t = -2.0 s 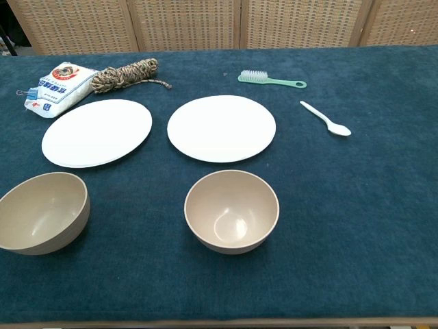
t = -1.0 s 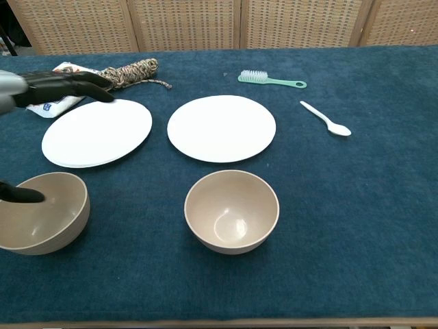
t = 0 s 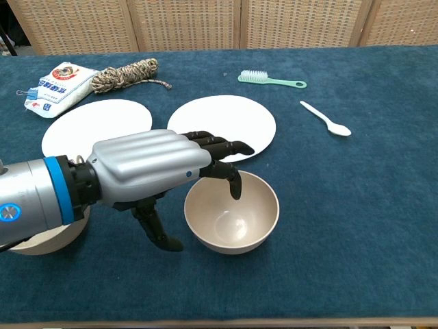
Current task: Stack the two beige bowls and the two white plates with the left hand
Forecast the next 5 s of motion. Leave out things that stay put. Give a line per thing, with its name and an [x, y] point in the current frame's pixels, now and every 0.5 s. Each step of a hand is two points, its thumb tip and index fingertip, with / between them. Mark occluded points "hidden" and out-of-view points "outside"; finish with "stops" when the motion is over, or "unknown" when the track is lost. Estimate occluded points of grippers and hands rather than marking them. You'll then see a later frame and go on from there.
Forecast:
beige bowl: [231, 212] [236, 203] [204, 159] [121, 133] [26, 172] [27, 198] [35, 205] stops
left robot hand: [181, 247]/[237, 198] [205, 237]/[215, 222] [177, 197]/[175, 187] [94, 173]/[91, 159] [0, 209]/[0, 194] [0, 232]/[0, 218] [0, 240]/[0, 188] [0, 233]/[25, 145] [0, 258]/[15, 190] [0, 271]/[20, 210] [0, 267]/[20, 204]

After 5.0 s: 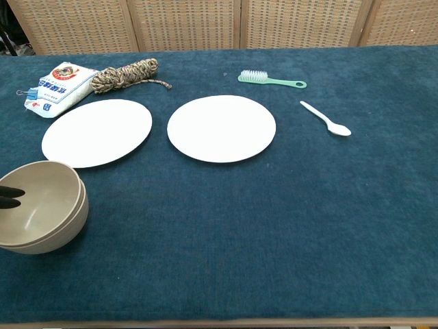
white plate: [222, 129] [222, 129] [222, 129] [222, 129] [222, 129] [222, 129] [222, 129] [222, 129] [223, 128] [223, 126] [215, 109]
left robot hand: [0, 267]/[20, 204] outside [28, 125]/[52, 56] [77, 124]/[113, 63] [104, 133]/[138, 74] [141, 146]/[174, 92] [167, 154]/[196, 104] [179, 156]/[208, 108] [190, 157]/[214, 120] [193, 150]/[205, 140] [185, 113]/[191, 108]

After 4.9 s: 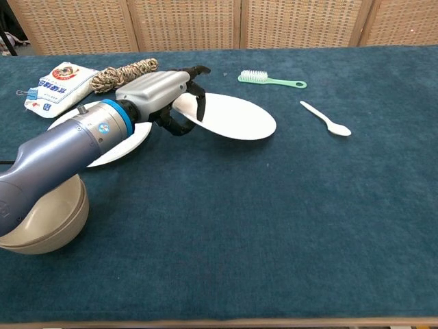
white plate: [224, 116] [180, 84] [131, 69] [98, 84] [79, 111] [85, 129] [86, 132] stops
white plate: [97, 134] [97, 134] [97, 134] [97, 134] [86, 137] stops
left robot hand: [194, 123]/[200, 120] [150, 71]/[156, 58] [99, 48]/[105, 32] [61, 72]/[67, 65] [32, 119]/[45, 112] [11, 133]/[43, 91] [5, 153]/[44, 104] [13, 168]/[61, 121] [18, 179]/[75, 134] [12, 179]/[70, 135] [0, 127]/[36, 76]

